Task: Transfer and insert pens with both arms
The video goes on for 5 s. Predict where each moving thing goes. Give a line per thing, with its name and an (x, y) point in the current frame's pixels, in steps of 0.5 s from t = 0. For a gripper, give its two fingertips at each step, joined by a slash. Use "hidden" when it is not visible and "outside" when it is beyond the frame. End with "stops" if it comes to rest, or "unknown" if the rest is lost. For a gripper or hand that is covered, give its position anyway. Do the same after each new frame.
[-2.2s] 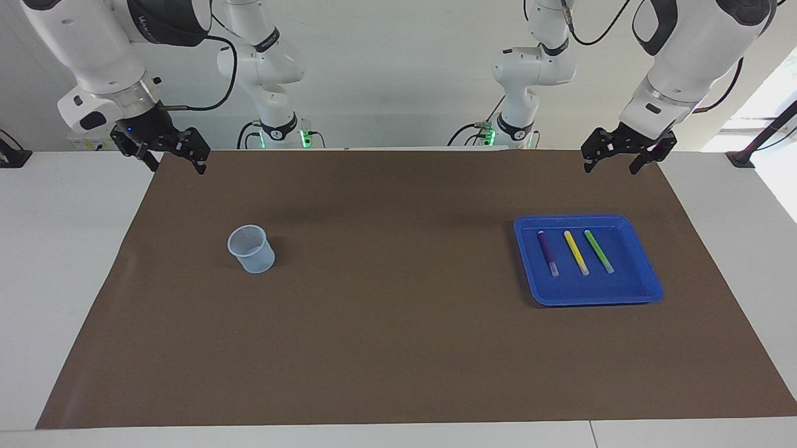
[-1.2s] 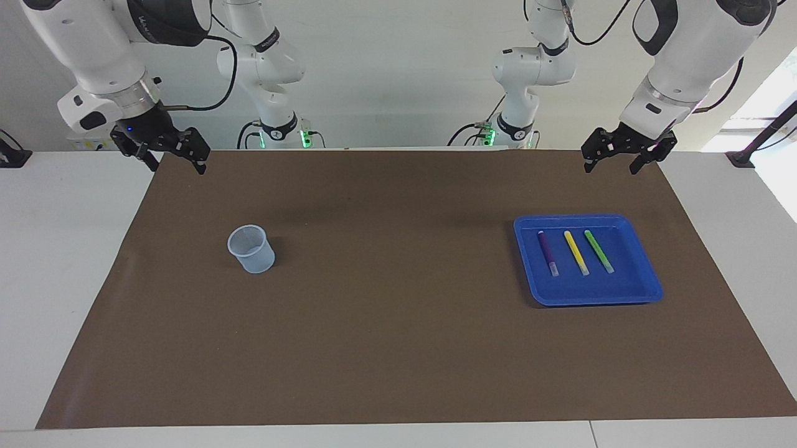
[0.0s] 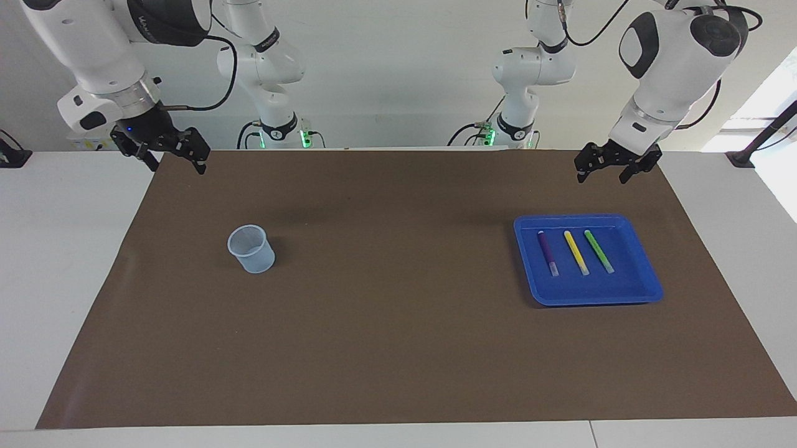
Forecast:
green pen: (599, 251) (599, 251) (599, 251) (599, 251) (599, 251) (599, 251) (599, 251) (597, 250) (569, 231) (521, 198) (481, 179)
robot's left gripper: (582, 179)/(622, 179) (583, 198)/(619, 197) (593, 233)/(625, 231) (591, 241)/(621, 239) (588, 249)/(612, 246) (590, 253)/(608, 251) (596, 254)/(601, 253) (595, 253)/(600, 252) (568, 237)/(573, 235) (525, 204)/(527, 199) (463, 180)/(464, 174)
robot's right gripper: (157, 168)/(201, 171) (157, 168)/(201, 171) (190, 171)/(233, 168) (249, 174)/(284, 163) (295, 171)/(324, 158) (327, 162)/(353, 150) (337, 162)/(360, 151) (359, 159)/(382, 147) (363, 160)/(386, 148) (382, 162)/(405, 150) (405, 153)/(428, 142)

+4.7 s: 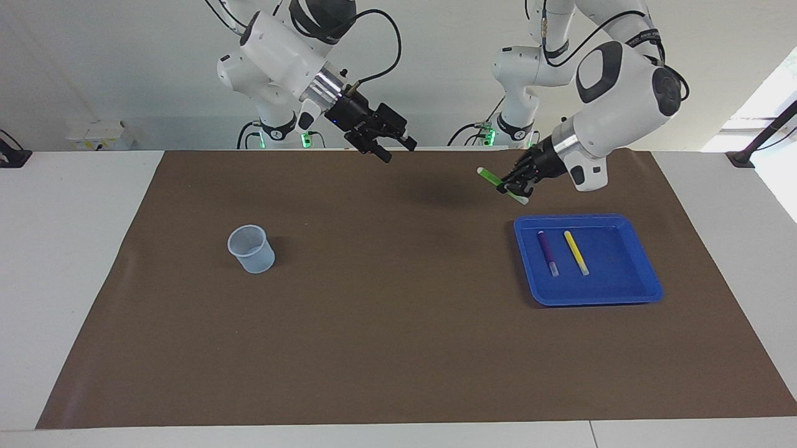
green pen: (502, 185) (469, 175) (447, 167) (443, 165) (443, 165) (444, 165) (445, 165) (424, 172) (348, 182) (275, 198) (260, 220)
robot's left gripper: (501, 191)/(503, 186) (455, 179)/(456, 172) (446, 172)/(446, 166) (443, 171)/(443, 165) (443, 171)/(443, 165) (443, 170)/(443, 164) (445, 171)/(445, 165) (446, 175)/(446, 157) (465, 188)/(466, 158) (508, 205)/(512, 181) (553, 224)/(567, 208)
robot's right gripper: (391, 159)/(414, 148) (406, 154)/(429, 142) (417, 156)/(435, 147) (423, 152)/(440, 144) (424, 154)/(438, 147) (424, 157)/(436, 151) (428, 157)/(432, 154) (416, 164)/(421, 162) (335, 167)/(342, 165) (246, 195)/(253, 192) (236, 225)/(243, 221)

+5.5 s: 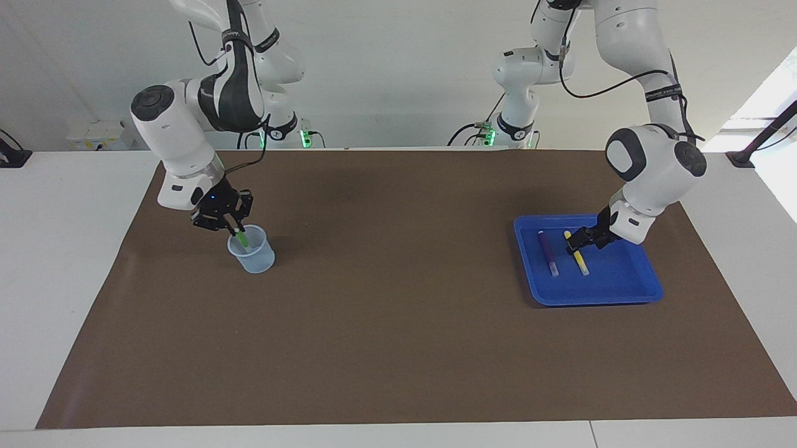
yellow pen: (577, 253) (577, 253) (577, 253) (578, 253) (579, 250) (578, 233) (529, 205) (476, 178) (447, 171) stops
robot's left gripper: (571, 253)/(598, 247) (574, 262)/(605, 261) (568, 261)/(595, 260) (579, 262)/(585, 262) (579, 261)/(584, 261) (581, 243)/(586, 242) (533, 216)/(536, 213) (480, 189)/(481, 183) (454, 182)/(455, 176) stops
robot's right gripper: (235, 234)/(242, 231) (239, 238)/(245, 235) (233, 239)/(248, 232) (226, 226)/(263, 206) (295, 206)/(326, 192) (333, 186)/(360, 178) (365, 176)/(389, 171) (396, 165)/(422, 158) (419, 158)/(445, 150) (424, 160)/(442, 155) (427, 160)/(440, 157)

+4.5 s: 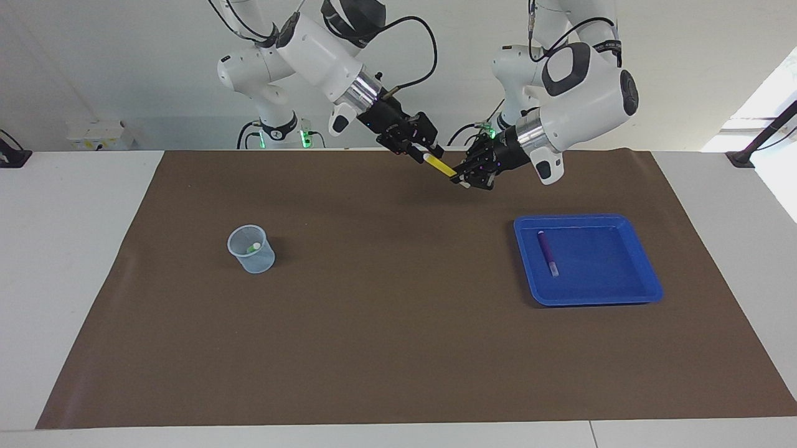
green pen: (253, 250) (253, 250) (253, 250) (253, 250) (253, 250) (253, 250) (253, 250) (258, 248) (269, 243) stops
yellow pen: (446, 171) (445, 169) (444, 169) (400, 178) (311, 197) (253, 216) (244, 225) (253, 226) (268, 223) (270, 233) (270, 239)
translucent plastic cup: (252, 249) (252, 249) (252, 249) (252, 249) (252, 249) (252, 249) (252, 249) (258, 246) (271, 240) stops
robot's left gripper: (454, 181)/(454, 175) (452, 180)/(452, 175) (452, 180)/(452, 174) (453, 185)/(454, 164) (470, 195)/(475, 168) (532, 215)/(548, 201) (548, 238)/(576, 234) (545, 261)/(576, 258) (542, 265)/(571, 263) (547, 268)/(564, 268) (553, 268)/(559, 268)
robot's right gripper: (424, 160)/(442, 155) (427, 160)/(440, 156) (431, 160)/(436, 159) (411, 170)/(416, 168) (282, 193)/(289, 190) (239, 209)/(246, 206) (236, 218)/(243, 215) (237, 220)/(244, 216) (257, 214)/(265, 209) (242, 216)/(274, 196) (252, 214)/(286, 192)

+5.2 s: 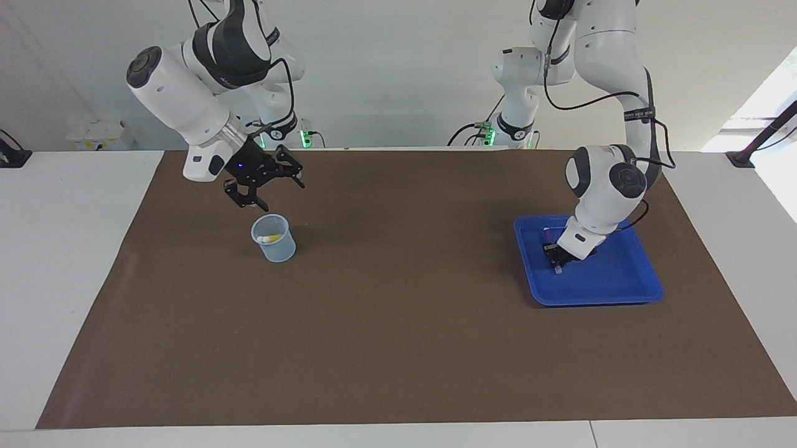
purple pen: (552, 250) (544, 220) (503, 193) (448, 177) (438, 171) (435, 169) (435, 169) (423, 172) (367, 185) (264, 204) (266, 223)
robot's left gripper: (554, 266)/(560, 266) (557, 242)/(562, 241) (514, 206)/(517, 202) (465, 191)/(465, 185) (447, 184)/(447, 178) (447, 183)/(447, 177) (448, 183)/(447, 178) (449, 187)/(448, 174) (456, 194)/(453, 162) (467, 195)/(462, 163) (481, 201)/(482, 174)
robot's right gripper: (269, 208)/(303, 187) (331, 185)/(361, 170) (373, 173)/(399, 164) (400, 166)/(426, 158) (416, 161)/(437, 153) (415, 168)/(432, 161) (421, 168)/(427, 165) (422, 168)/(427, 166) (359, 184)/(366, 181) (260, 209)/(267, 205) (259, 221)/(267, 217)

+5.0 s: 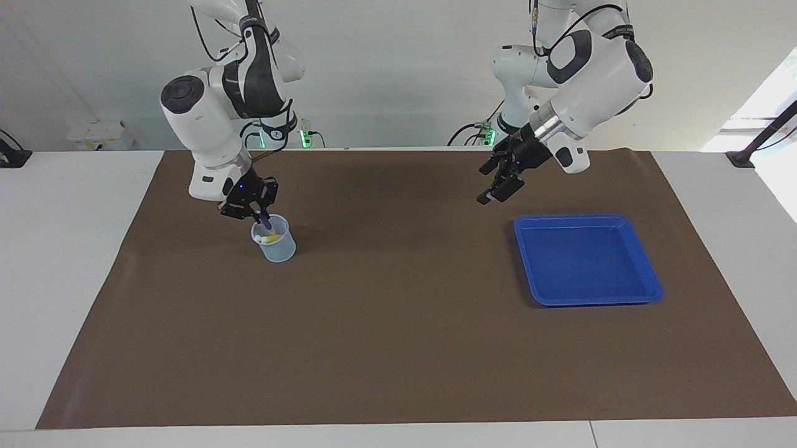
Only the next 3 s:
purple pen: (267, 224) (270, 241) stops
robot's left gripper: (482, 202)/(483, 174) (537, 197)/(556, 178) (569, 163)/(608, 158) (577, 156)/(619, 159) (580, 160)/(621, 159) stops
robot's right gripper: (259, 221)/(267, 217) (239, 217)/(274, 199) (194, 174)/(238, 158) (165, 137)/(214, 131) (159, 143)/(207, 139) stops

